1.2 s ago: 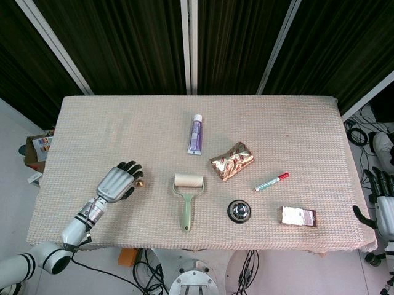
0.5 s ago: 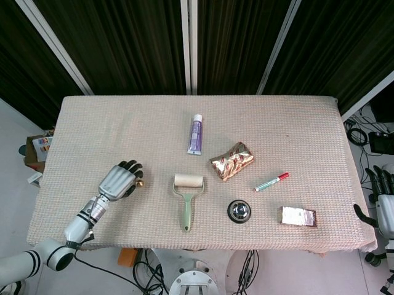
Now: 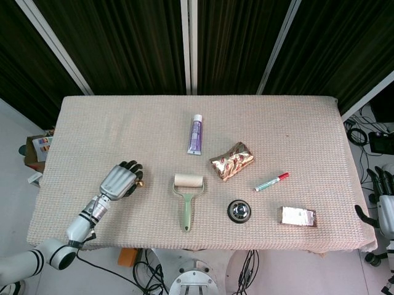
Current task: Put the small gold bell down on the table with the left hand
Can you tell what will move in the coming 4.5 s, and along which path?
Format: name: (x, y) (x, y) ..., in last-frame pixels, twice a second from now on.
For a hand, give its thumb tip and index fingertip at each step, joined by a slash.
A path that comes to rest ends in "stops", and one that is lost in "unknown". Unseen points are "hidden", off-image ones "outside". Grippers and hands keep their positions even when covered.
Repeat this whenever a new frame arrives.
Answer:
small gold bell: (140, 183) (140, 183) (140, 183) (140, 183) (128, 166) (129, 167) (127, 174) (125, 177) stops
left robot hand: (136, 185)/(141, 178) (138, 184)/(141, 180) (138, 184)/(140, 181) (138, 183)/(139, 180) (126, 166)/(127, 163) (126, 167)/(126, 164) (125, 173)/(127, 170) (125, 177)/(129, 170) (127, 178)/(134, 164) (108, 183)/(112, 156)

